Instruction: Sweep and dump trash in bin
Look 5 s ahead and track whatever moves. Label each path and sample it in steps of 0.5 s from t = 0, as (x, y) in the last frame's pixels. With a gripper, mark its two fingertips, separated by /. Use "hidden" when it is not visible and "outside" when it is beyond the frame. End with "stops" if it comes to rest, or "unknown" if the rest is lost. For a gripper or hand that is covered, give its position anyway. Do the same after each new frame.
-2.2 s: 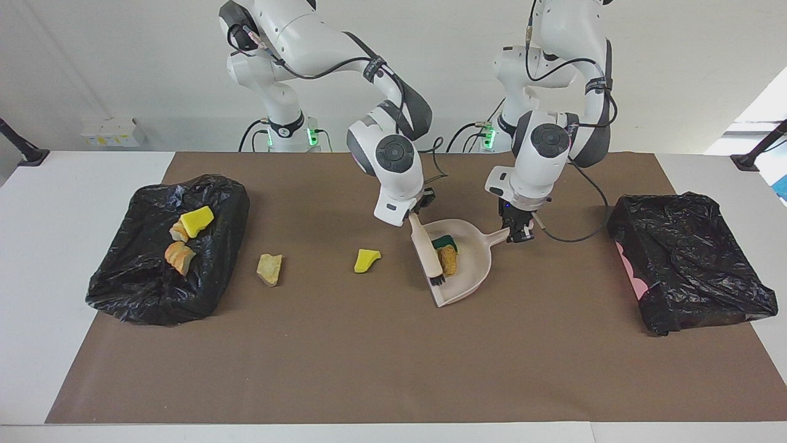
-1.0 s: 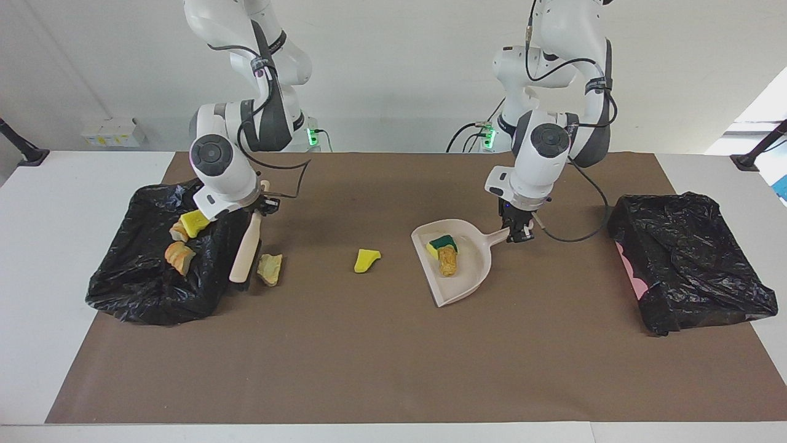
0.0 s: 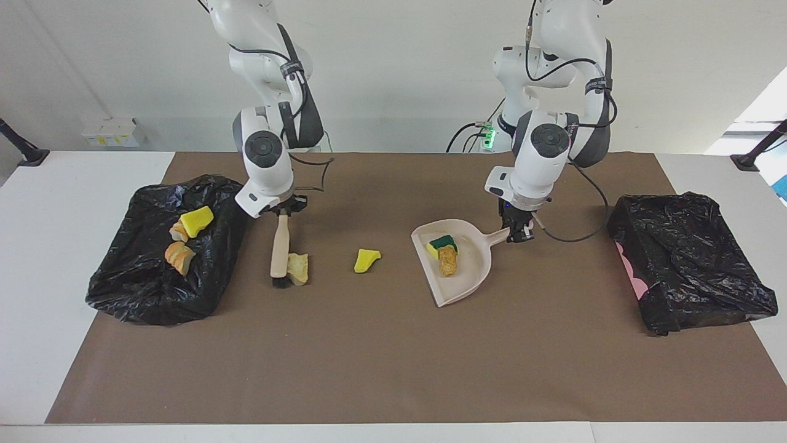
beige hand brush: (280, 246) (387, 239) (418, 230) (412, 222) (410, 205) (426, 183) stops
beige dustpan: (455, 258) (461, 258) (465, 258) (467, 259) (484, 263) (512, 268) (546, 272) (704, 236) (726, 225) (752, 211) (758, 200)
pale bread chunk: (296, 268) (404, 259) (435, 255) (444, 253) (461, 257) (489, 262) (519, 267) (672, 234) (680, 241) (682, 252) (669, 242)
yellow sponge scrap: (366, 260) (414, 249) (441, 242) (451, 242) (469, 247) (497, 251) (527, 255) (666, 220) (681, 212) (692, 205) (675, 212)
green and yellow sponge: (443, 245) (448, 245) (465, 245) (472, 246) (490, 250) (518, 255) (548, 257) (697, 220) (712, 212) (724, 206) (707, 224)
golden fried nugget: (448, 260) (454, 260) (462, 262) (467, 263) (486, 266) (516, 271) (550, 274) (708, 237) (706, 233) (691, 226) (668, 220)
robot's left gripper: (509, 232)/(514, 241) (511, 230)/(516, 239) (512, 230)/(517, 239) (515, 230)/(521, 239) (526, 232)/(532, 241) (565, 236)/(572, 244) (649, 214)/(661, 222) (747, 180)/(762, 187) outside outside outside
robot's right gripper: (332, 217)/(340, 216) (395, 206)/(403, 205) (420, 197)/(429, 195) (395, 186)/(404, 184) (398, 171)/(406, 171) (419, 159)/(427, 159) (412, 157)/(429, 157) (385, 172)/(418, 173) (315, 196)/(354, 191) (249, 193)/(292, 192) (219, 181)/(263, 182)

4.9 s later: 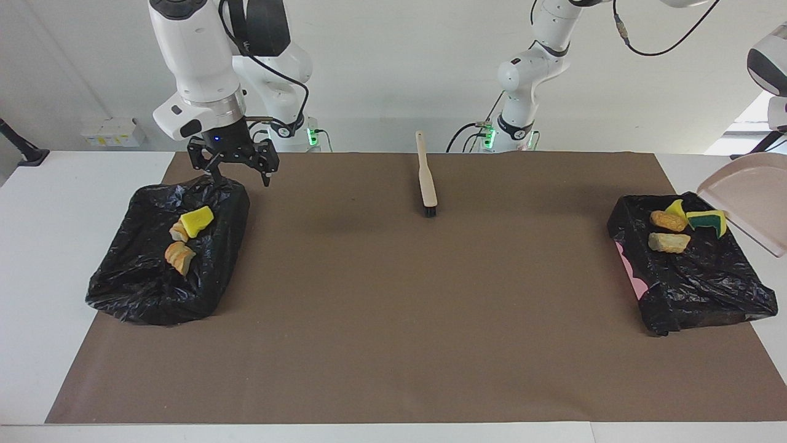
beige dustpan: (759, 201) (747, 197) (708, 217) (686, 225) (586, 262) (519, 291) (460, 318) (449, 310) stops
green and yellow sponge: (707, 221) (706, 242) hidden hidden (706, 242) stops
robot's left gripper: outside outside (730, 160)/(745, 167) (636, 183)/(651, 188) (561, 204)/(575, 208) (484, 240)/(497, 241) (448, 259)/(460, 260) (435, 254)/(446, 254) (435, 252)/(469, 253) (506, 236)/(546, 239) (587, 183)/(633, 188)
robot's right gripper: (222, 182)/(266, 184) (189, 170)/(234, 174) (180, 160)/(225, 164) stops

